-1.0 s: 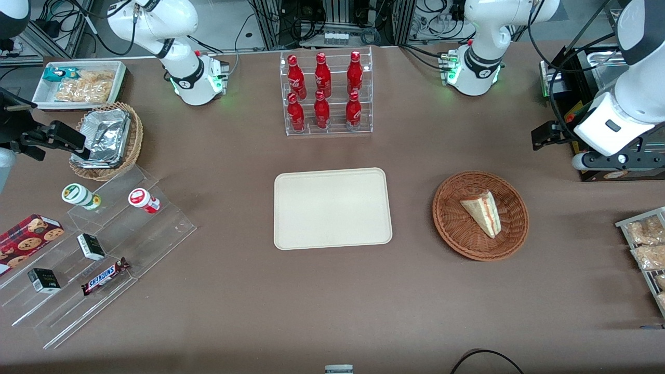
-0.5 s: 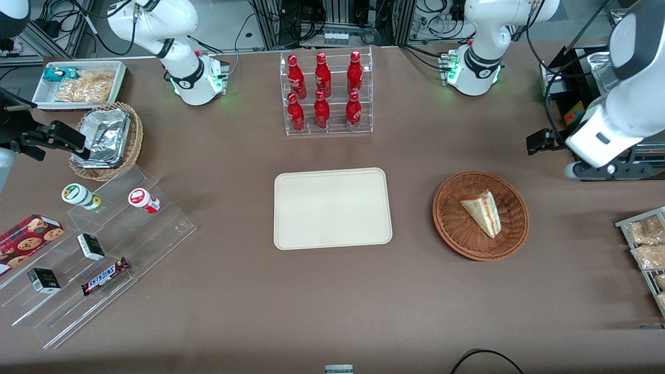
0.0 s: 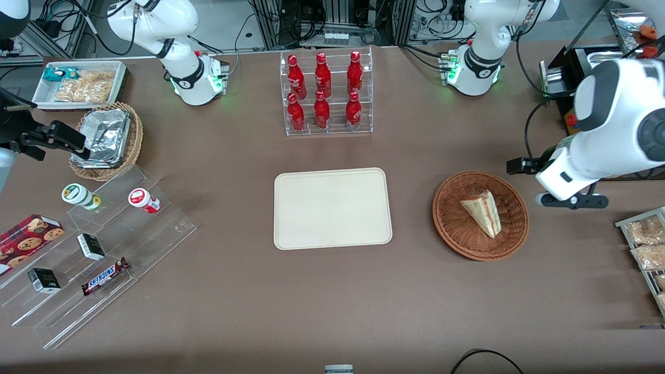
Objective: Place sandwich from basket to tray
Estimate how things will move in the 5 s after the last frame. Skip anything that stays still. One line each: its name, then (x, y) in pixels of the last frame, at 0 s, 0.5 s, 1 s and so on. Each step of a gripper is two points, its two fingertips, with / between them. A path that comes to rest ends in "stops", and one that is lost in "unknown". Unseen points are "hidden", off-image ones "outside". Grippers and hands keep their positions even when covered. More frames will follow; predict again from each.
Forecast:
triangular sandwich: (482, 213) (482, 213) (482, 213) (482, 213) (482, 213) (482, 213) (482, 213) (472, 207) (441, 207) (396, 210) (358, 212)
gripper: (511, 171)/(547, 172) (493, 184)/(526, 185) (484, 199)/(512, 189) (483, 205)/(505, 187) (478, 209)/(499, 191) (475, 212)/(494, 196) (480, 206)/(486, 201) (474, 195)/(479, 194) (445, 194)/(450, 193) (399, 200)/(404, 199) (355, 199)/(360, 199)

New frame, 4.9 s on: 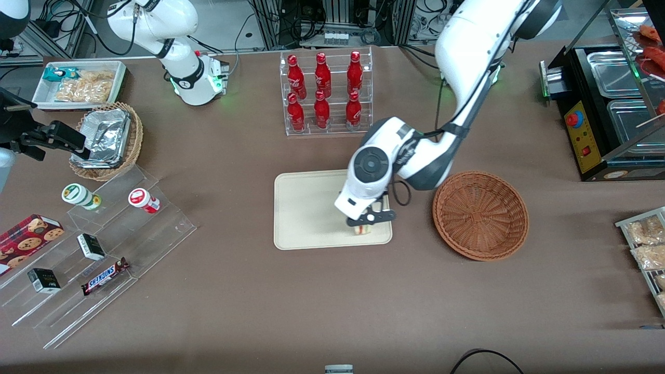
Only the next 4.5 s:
triangular sandwich: (361, 212) (346, 211) (339, 209) (337, 208) stops
gripper: (360, 200)/(365, 199) (342, 199)/(347, 199) (335, 196)/(339, 196) (326, 196)/(343, 194) (329, 200)/(358, 194) (375, 209)/(405, 198) (427, 203)/(460, 194) (480, 177)/(516, 172) (508, 156)/(545, 154) (540, 146)/(580, 147)

